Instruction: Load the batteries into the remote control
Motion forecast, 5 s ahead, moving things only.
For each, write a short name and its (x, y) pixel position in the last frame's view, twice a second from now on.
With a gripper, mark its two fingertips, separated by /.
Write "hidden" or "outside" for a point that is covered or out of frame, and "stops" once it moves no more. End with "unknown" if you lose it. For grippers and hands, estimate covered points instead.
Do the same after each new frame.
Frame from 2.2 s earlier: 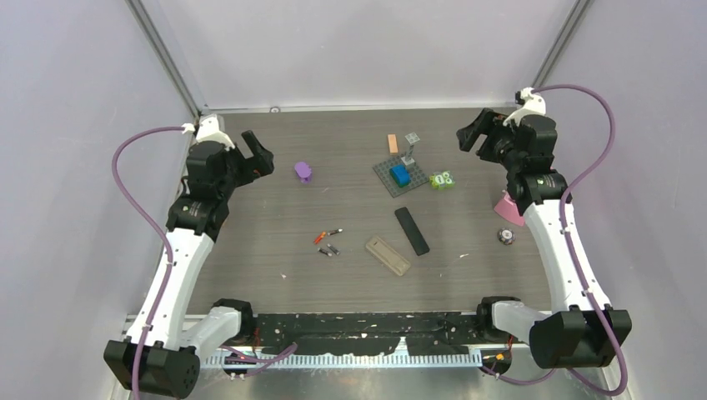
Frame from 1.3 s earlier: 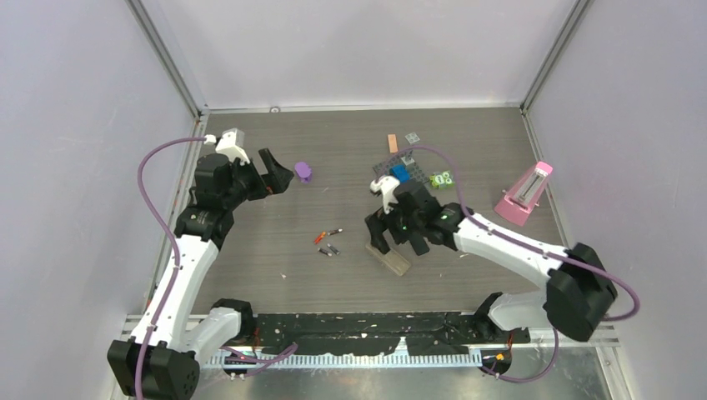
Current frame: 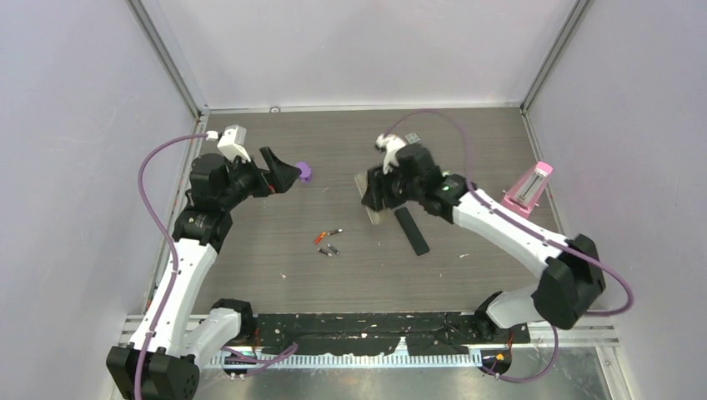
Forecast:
beige remote control: (368, 198) (368, 146) (366, 141) (361, 141) (352, 146) (352, 159) (360, 172) (363, 173) (360, 155) (352, 148) (348, 149)
beige battery cover: (365, 185) (373, 130) (376, 126) (372, 126) (365, 131) (370, 146) (382, 162) (385, 165) (382, 153) (374, 149) (370, 150)
robot's left gripper: (274, 172)/(299, 169) (316, 157)/(337, 166) (349, 155)/(369, 165) (360, 155)/(362, 156) (341, 155)/(345, 158) (340, 173)/(343, 177) (339, 183)/(340, 187) (340, 187)/(340, 191) (334, 154)/(336, 163) (334, 136)/(335, 140) (330, 140)/(331, 142)
robot's right gripper: (364, 201)/(379, 195) (362, 146)/(373, 152) (364, 135)/(371, 148) (363, 135)/(369, 150) (364, 128)/(375, 149) (361, 153)/(366, 148) (377, 185)/(374, 164) (378, 177)/(376, 171) (373, 156)/(371, 152) (361, 152)/(360, 150) (361, 152)/(359, 150)

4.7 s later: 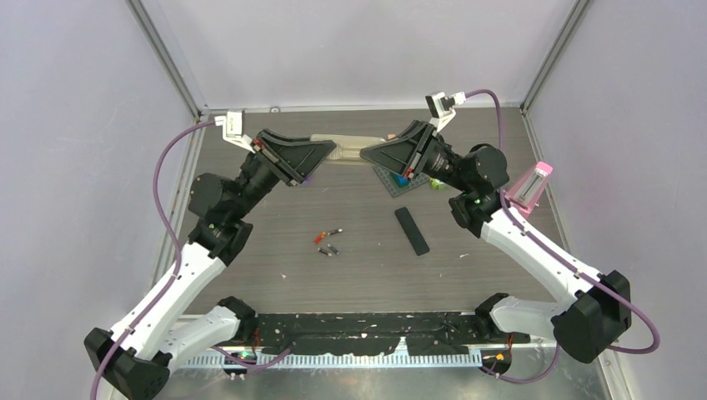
beige remote control: (348, 149) (348, 149) (348, 149) (343, 157) (343, 156) (341, 155) (337, 154) (338, 162) (339, 169) stops
beige battery cover: (370, 150) (370, 150) (370, 150) (365, 157) (365, 156) (363, 154) (358, 152) (357, 161) (356, 169) stops
robot's left gripper: (331, 137)/(333, 140) (332, 141)/(333, 142) (333, 142)/(336, 145) (336, 150)/(340, 155) (325, 147)/(330, 153) (331, 153)/(333, 155) (325, 152)/(328, 154) (326, 164)/(330, 164) stops
robot's right gripper: (361, 151)/(360, 150) (360, 152)/(359, 150) (360, 152)/(359, 151) (356, 157)/(355, 156) (357, 157)/(355, 157) (355, 158)/(354, 157) (364, 153)/(370, 152) (361, 167)/(367, 166) stops

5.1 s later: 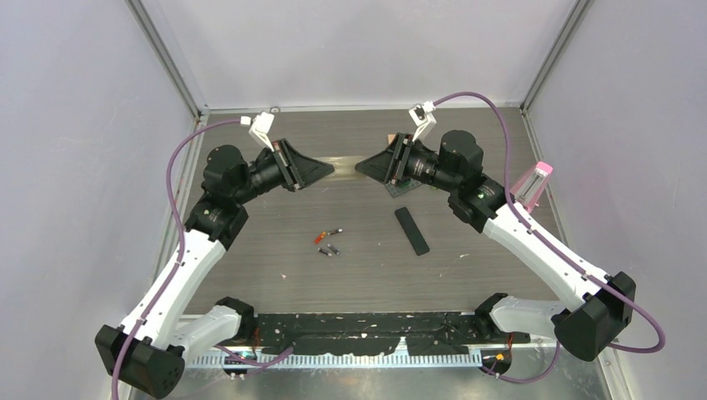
beige remote control: (340, 168) (341, 174) (345, 188) (351, 214) (353, 227) stops
beige battery cover: (358, 168) (358, 174) (360, 190) (366, 216) (367, 228) stops
robot's left gripper: (330, 166)/(333, 166) (332, 166)/(335, 166) (334, 174)/(337, 173) (347, 209)/(350, 206) (347, 220)/(350, 217) stops
robot's right gripper: (357, 167)/(363, 166) (351, 167)/(355, 166) (352, 173)/(362, 172) (357, 208)/(372, 210) (358, 220)/(371, 222) (357, 221)/(371, 223) (361, 225)/(374, 228) stops

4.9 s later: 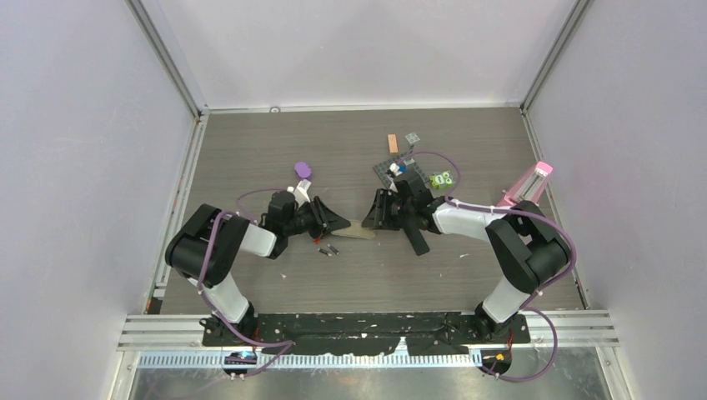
beige remote control: (352, 230) (352, 230) (352, 230) (352, 230) (351, 228) (350, 226) (348, 225) (344, 221) (344, 219) (341, 217) (335, 213)
beige battery cover: (367, 231) (367, 231) (367, 231) (367, 231) (366, 229) (365, 227) (363, 226) (358, 218) (357, 212) (362, 213) (373, 211)
robot's left gripper: (346, 225)/(349, 222) (346, 225)/(349, 222) (346, 225)/(349, 222) (346, 225)/(349, 222) (345, 224)/(348, 221) (344, 222)/(347, 219) (343, 221)/(346, 218) (340, 218)/(344, 215) (338, 216)/(343, 213) (338, 214)/(343, 212) (332, 208)/(338, 207)
robot's right gripper: (363, 225)/(373, 227) (366, 227)/(374, 229) (366, 226)/(372, 227) (365, 226)/(371, 227) (364, 224)/(370, 225) (363, 221)/(368, 224) (361, 218)/(365, 221) (361, 211)/(364, 216) (361, 202)/(364, 206) (366, 205)/(370, 208) (375, 208)/(382, 210)

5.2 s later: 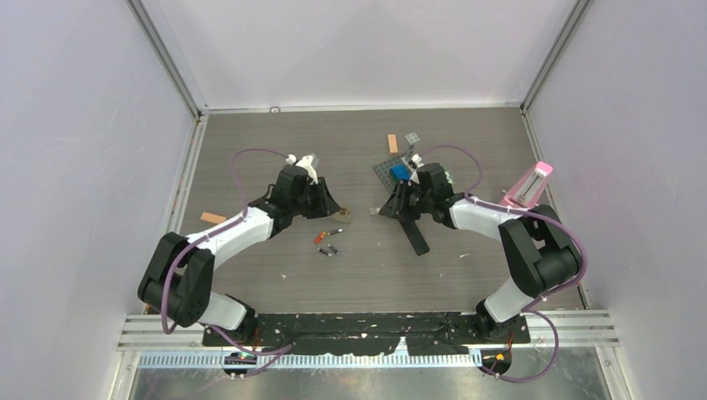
beige remote control: (333, 212) (337, 206) (341, 209) (338, 216) (333, 203) (329, 185) (326, 174) (329, 166) (332, 160) (333, 162) (315, 167)
robot's left gripper: (331, 207)/(337, 207) (341, 201)/(346, 204) (337, 204)/(339, 209) (335, 214)/(336, 221) (333, 210)/(334, 219) (334, 176)/(341, 194) (328, 153)/(331, 156) (328, 151)/(332, 155) (330, 151)/(335, 156) (331, 147)/(335, 149) (325, 149)/(329, 150)
robot's right gripper: (380, 213)/(388, 215) (369, 206)/(384, 202) (357, 227)/(357, 205) (346, 244)/(344, 220) (340, 237)/(339, 230) (331, 218)/(331, 212) (324, 203)/(324, 198) (326, 196)/(325, 193) (330, 189)/(328, 187) (329, 192)/(327, 190) (332, 195)/(331, 185)

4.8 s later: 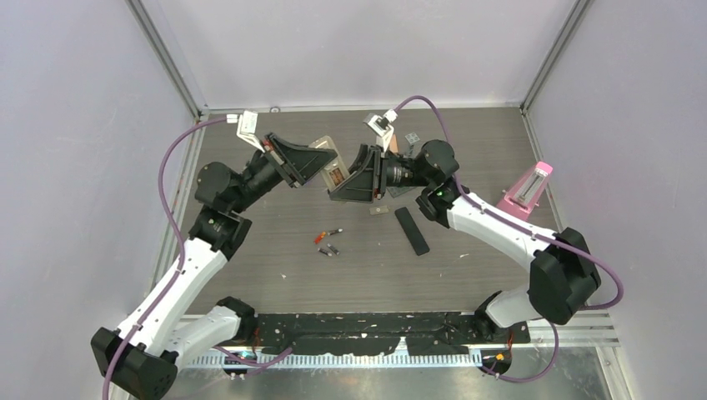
beige remote control: (333, 165) (283, 171) (259, 177) (257, 181) (260, 181) (260, 182) (260, 182) (260, 182) (262, 182) (262, 182) (277, 183)
small black battery: (333, 249) (333, 249) (333, 249) (333, 249) (333, 249) (330, 253) (328, 255) hidden hidden hidden (341, 200)
robot's left gripper: (332, 148)/(334, 149) (278, 147)/(285, 148) (253, 160)/(261, 159) (254, 161)/(261, 161) (256, 161)/(263, 160) (256, 162)/(264, 161) (257, 162)/(264, 161) (256, 162)/(264, 161) (258, 162)/(265, 161) (258, 162)/(266, 161) (277, 164)/(284, 164)
robot's right gripper: (331, 194)/(329, 189) (336, 194)/(344, 182) (322, 234)/(329, 228) (330, 243)/(334, 239) (330, 245)/(334, 240) (327, 249)/(332, 244) (327, 253)/(336, 243) (328, 260)/(336, 246) (330, 261)/(335, 250) (330, 254)/(331, 252) (341, 205)/(343, 203)

